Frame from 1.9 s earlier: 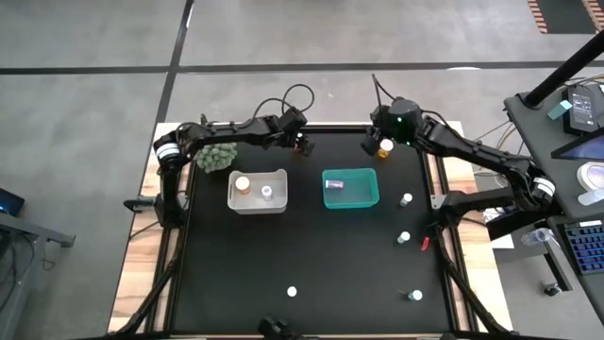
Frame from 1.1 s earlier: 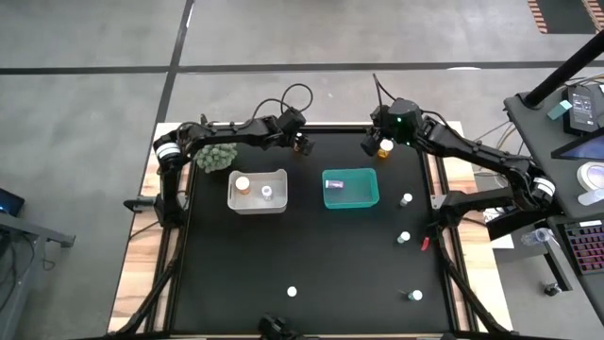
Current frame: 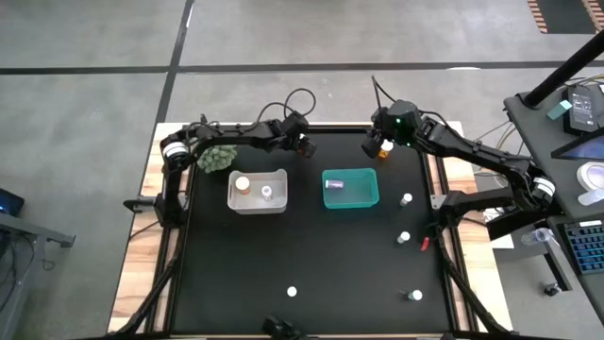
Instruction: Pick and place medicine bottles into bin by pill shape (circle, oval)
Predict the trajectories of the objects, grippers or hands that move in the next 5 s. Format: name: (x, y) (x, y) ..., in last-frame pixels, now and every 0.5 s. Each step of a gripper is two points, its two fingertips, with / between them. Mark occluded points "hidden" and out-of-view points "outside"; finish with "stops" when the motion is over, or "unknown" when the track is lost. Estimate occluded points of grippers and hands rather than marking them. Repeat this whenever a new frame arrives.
large amber bottle with white cap: (301, 143) (303, 138) (282, 163) (261, 187) (255, 189) (257, 185) stops
left gripper: (307, 149)/(303, 138) (309, 144)/(305, 133) (285, 170)/(286, 157) (262, 195)/(265, 181) (257, 196)/(260, 182) (259, 192)/(262, 179) (262, 190)/(264, 177) (262, 190)/(264, 176) (264, 187)/(264, 167) (268, 176)/(263, 150) (267, 165)/(259, 139)

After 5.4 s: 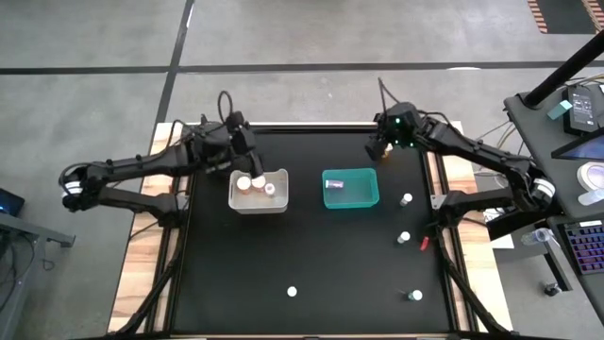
small white bottle: (406, 199) (406, 199) (406, 199) (406, 199) (406, 199) (406, 199) (406, 199) (406, 199) hidden hidden (304, 174)
left gripper: (266, 157)/(257, 130) (267, 147)/(260, 124) (269, 137)/(264, 117) (270, 137)/(264, 118) (270, 137)/(264, 118) (270, 137)/(264, 118) (270, 137)/(264, 118) (268, 146)/(265, 126) (264, 168)/(267, 146) (251, 169)/(254, 144) (241, 165)/(240, 138)
right gripper: (379, 156)/(389, 143) (385, 170)/(394, 157) (391, 184)/(400, 171) (396, 198)/(406, 187) (399, 203)/(408, 192) (400, 203)/(409, 194) (402, 203)/(408, 195) (400, 199)/(405, 191) (393, 188)/(397, 179) (360, 189)/(363, 180) (305, 181)/(309, 171)

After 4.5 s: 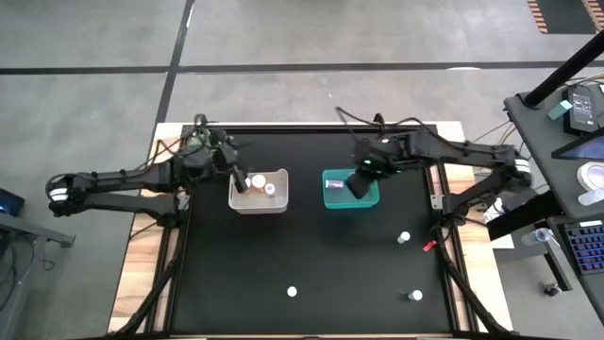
small white bottle: hidden (304, 174) (282, 171) hidden hidden hidden (281, 178) stops
left gripper: (251, 169)/(254, 144) (241, 165)/(240, 138) (241, 165)/(240, 138) (244, 165)/(244, 138) (246, 164)/(247, 138) (246, 165)/(248, 138) (246, 165)/(248, 139) (247, 174)/(250, 147) (277, 186)/(251, 166) (287, 218)/(262, 201) (291, 256)/(275, 239)
right gripper: (360, 189)/(363, 180) (305, 181)/(309, 171) (282, 177)/(286, 167) (281, 180)/(285, 171) (281, 183)/(284, 172) (284, 184)/(283, 171) (286, 185)/(282, 170) (313, 196)/(313, 176) (339, 216)/(340, 199) (349, 219)/(349, 204) (356, 218)/(355, 204)

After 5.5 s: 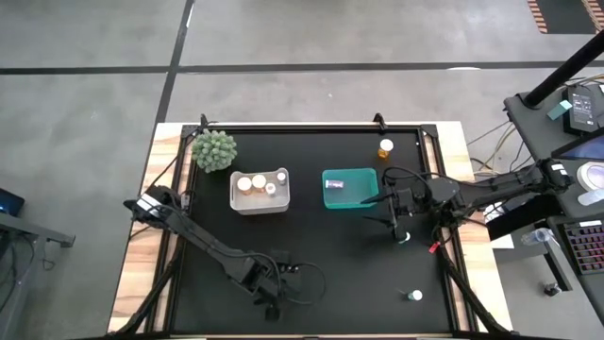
small amber bottle with white cap: hidden hidden hidden (335, 208) (340, 193) hidden hidden hidden hidden hidden hidden
left gripper: (294, 294)/(288, 278) (295, 293)/(290, 281) (295, 293)/(292, 284) (323, 235)/(322, 225) (340, 198)/(338, 187) (344, 190)/(342, 179) (343, 192)/(342, 182) (343, 194)/(342, 183) (344, 194)/(342, 178) (338, 194)/(329, 172) (317, 195)/(299, 169)
right gripper: (362, 217)/(361, 203) (362, 212)/(361, 198) (361, 207)/(361, 193) (367, 203)/(367, 189) (370, 197)/(372, 183) (371, 193)/(373, 179) (371, 193)/(372, 178) (371, 193)/(372, 178) (371, 193)/(372, 178) (366, 191)/(367, 177) (352, 187)/(354, 174)

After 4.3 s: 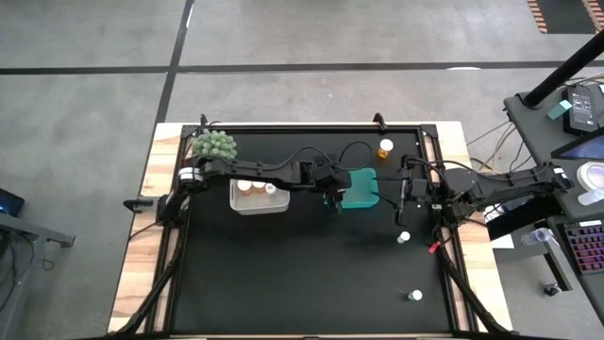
large amber bottle with white cap: (385, 148) (385, 148) (385, 148) (385, 148) (385, 148) (385, 148) (383, 146) (377, 139) (372, 133) (290, 161) (285, 174)
left gripper: (346, 194)/(342, 174) (325, 195)/(311, 170) (304, 195)/(280, 167) (281, 189)/(246, 164) (268, 189)/(229, 164) (264, 188)/(225, 162) (263, 188)/(224, 162) (261, 187)/(222, 161) (258, 185)/(219, 159) (256, 183)/(214, 157) (256, 183)/(214, 157)
right gripper: (371, 193)/(372, 178) (358, 189)/(359, 175) (344, 185)/(346, 172) (354, 161)/(361, 148) (370, 144)/(381, 134) (378, 147)/(389, 139) (377, 149)/(385, 140) (372, 142)/(379, 133) (359, 139)/(366, 129) (313, 158)/(313, 146) (288, 180)/(283, 168)

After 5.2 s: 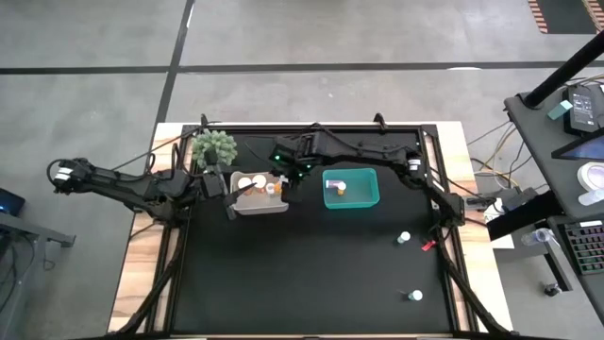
large amber bottle with white cap: (281, 183) (281, 184) (277, 191) (272, 198) stops
right gripper: (285, 189)/(279, 177) (285, 190)/(279, 177) (286, 190)/(278, 176) (292, 191)/(282, 174) (318, 199)/(313, 182) (359, 209)/(358, 192) (391, 233)/(395, 218) (398, 242)/(405, 230) (400, 242)/(405, 232) (396, 237)/(400, 227) (383, 225)/(386, 215)

